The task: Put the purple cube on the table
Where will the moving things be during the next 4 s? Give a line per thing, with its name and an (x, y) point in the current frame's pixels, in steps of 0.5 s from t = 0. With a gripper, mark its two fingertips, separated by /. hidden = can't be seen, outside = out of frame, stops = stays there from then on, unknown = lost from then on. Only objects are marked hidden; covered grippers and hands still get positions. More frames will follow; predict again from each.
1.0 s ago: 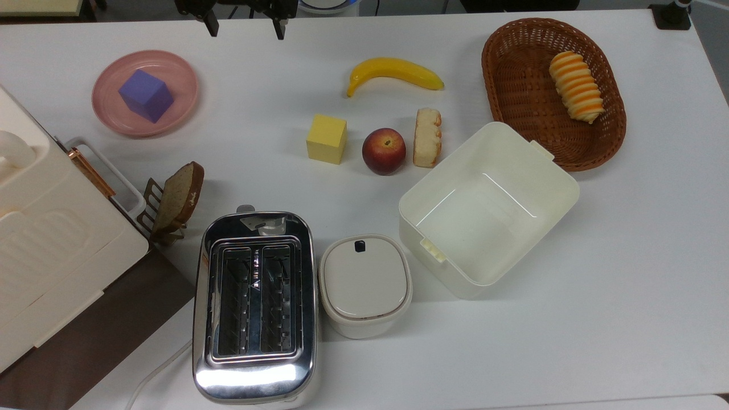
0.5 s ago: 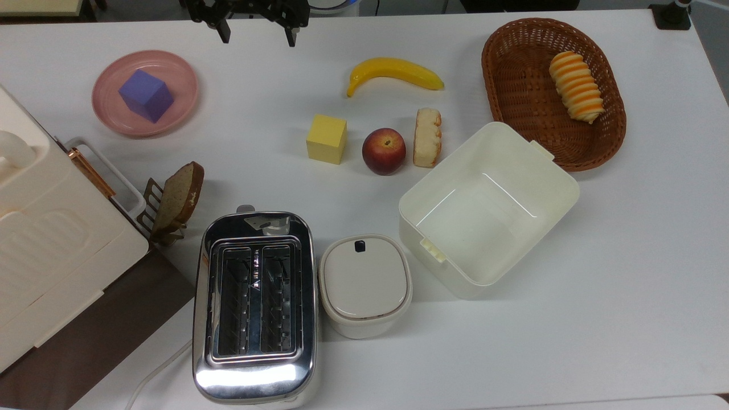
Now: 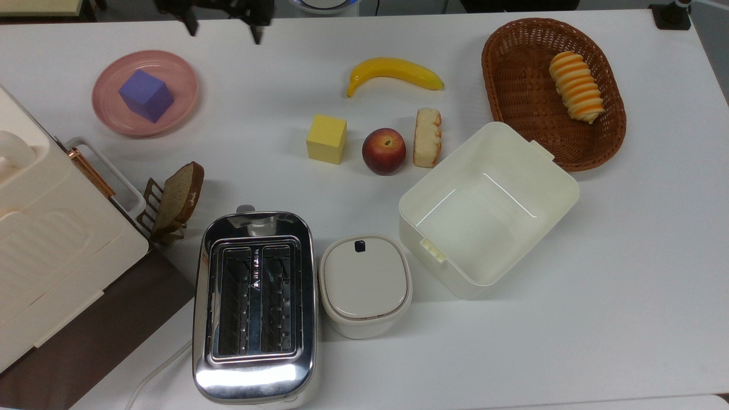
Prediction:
purple cube: (146, 96) (146, 96) (146, 96) (146, 96) (150, 85) (179, 84) (226, 114) (228, 124) (229, 128)
gripper: (196, 31)/(255, 39) (141, 40)/(189, 58) (120, 74)/(161, 96) (114, 82)/(154, 105) (129, 95)/(155, 109) (152, 80)/(181, 92) (215, 121)/(250, 135) (229, 112)/(278, 127) (258, 40)/(317, 49)

